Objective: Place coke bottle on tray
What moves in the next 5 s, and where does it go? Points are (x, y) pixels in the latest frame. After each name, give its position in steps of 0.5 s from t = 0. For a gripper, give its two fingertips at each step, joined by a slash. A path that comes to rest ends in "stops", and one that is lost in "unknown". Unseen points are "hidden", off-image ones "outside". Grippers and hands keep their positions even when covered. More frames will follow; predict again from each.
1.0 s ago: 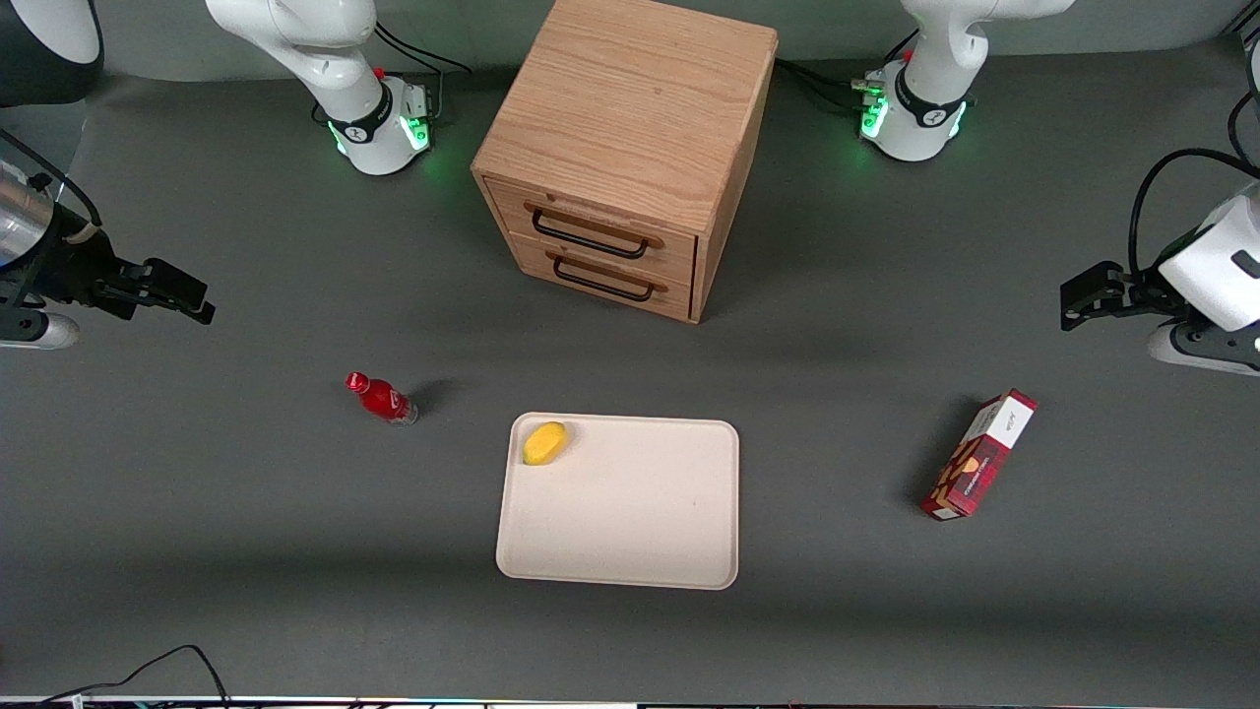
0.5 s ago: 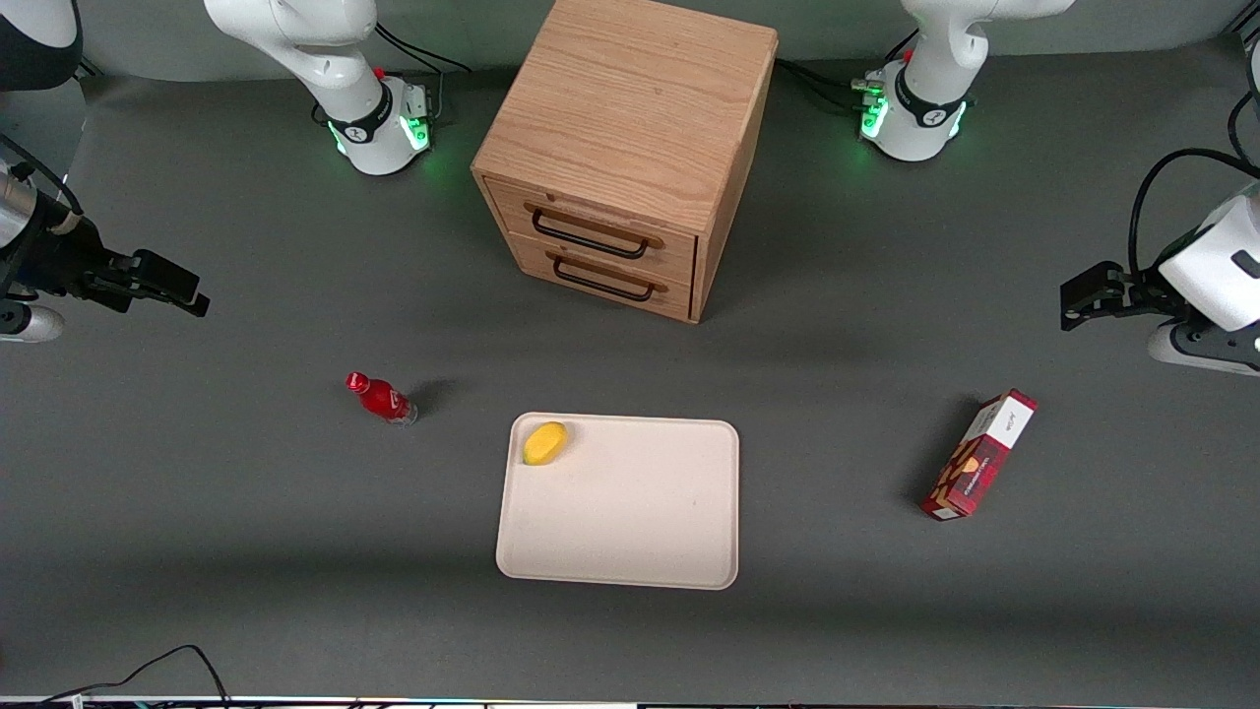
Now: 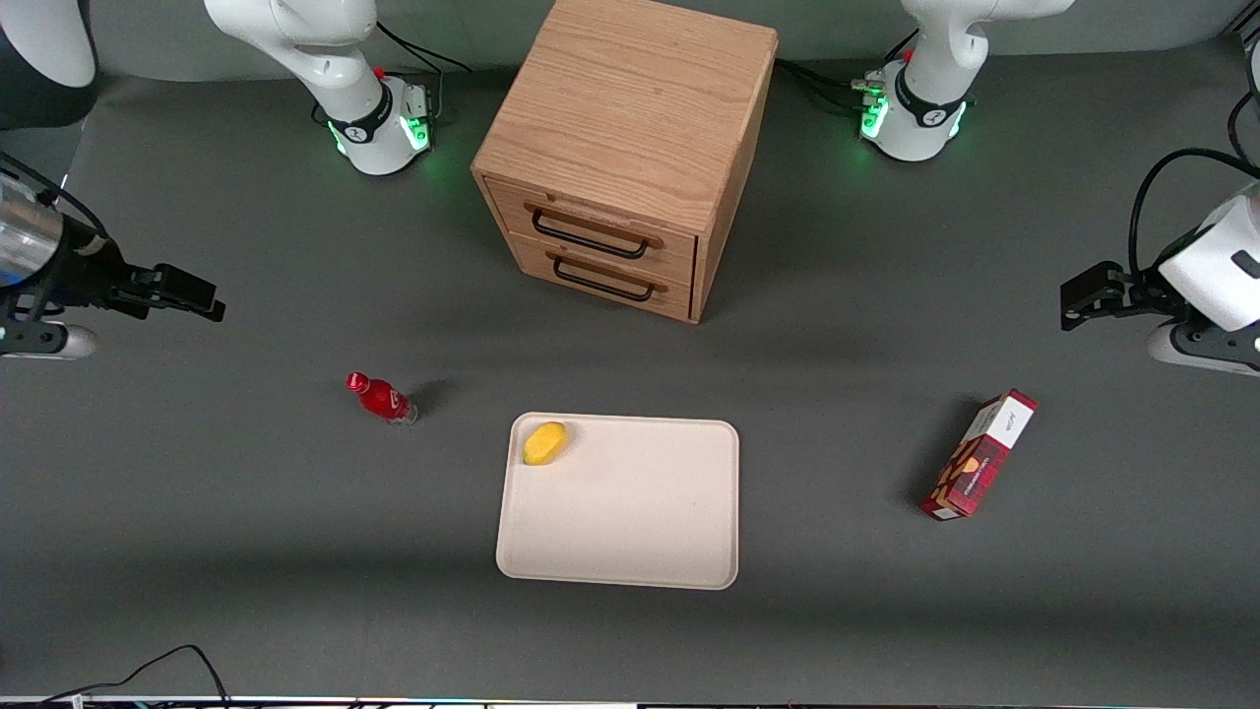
red coke bottle: (382, 398) (382, 398) (382, 398) (382, 398) (382, 398) (382, 398) (382, 398) (369, 394) (341, 386) (356, 399) (415, 433)
gripper: (151, 312)/(220, 315) (241, 347)/(303, 348) (304, 359)/(361, 359) (324, 376)/(379, 374) (332, 394)/(384, 391) (337, 396)/(382, 394) (342, 392)/(385, 390) (355, 393)/(373, 392) (332, 387)/(352, 387) (239, 348)/(263, 349) (266, 354)/(291, 352)

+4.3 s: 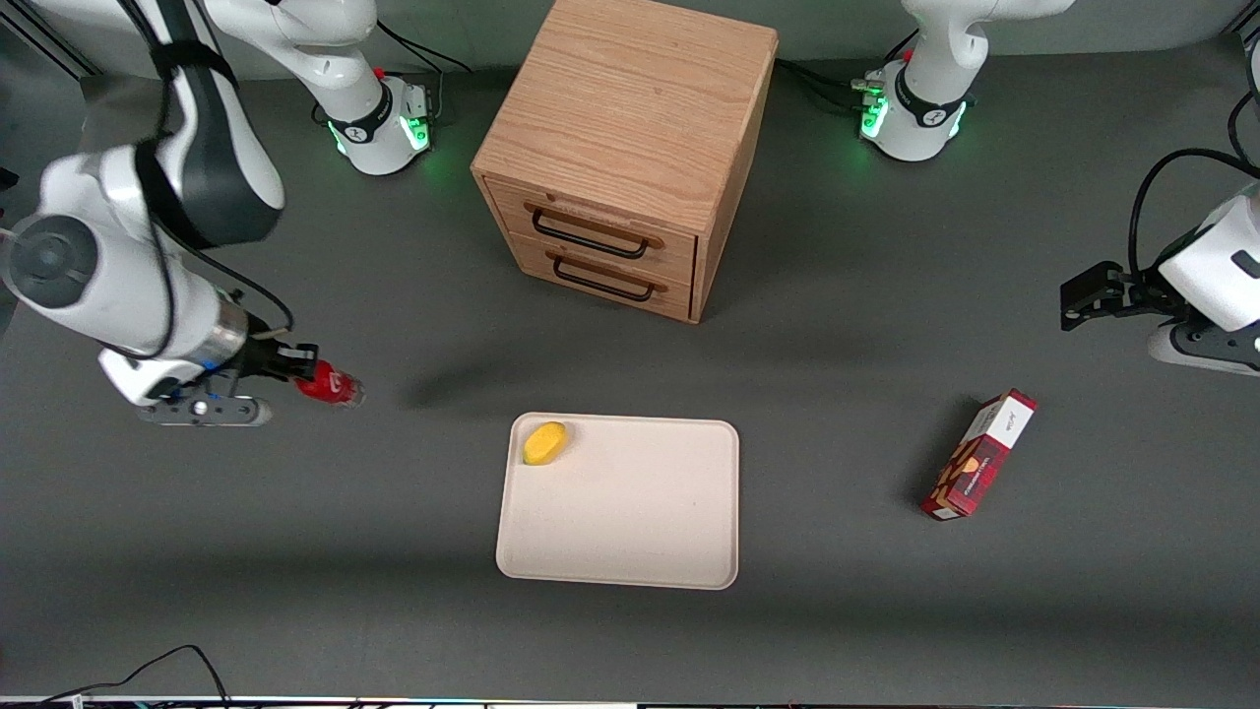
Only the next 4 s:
red coke bottle: (327, 382) (386, 416) (445, 450) (496, 482) (514, 509) (522, 517) stops
gripper: (287, 374)/(308, 374) (218, 333)/(243, 333) (360, 399)/(383, 395) (475, 481)/(497, 477) (489, 501)/(511, 498) (498, 506)/(518, 504) (496, 503)/(532, 500) (473, 504)/(535, 500) (388, 455)/(457, 453)

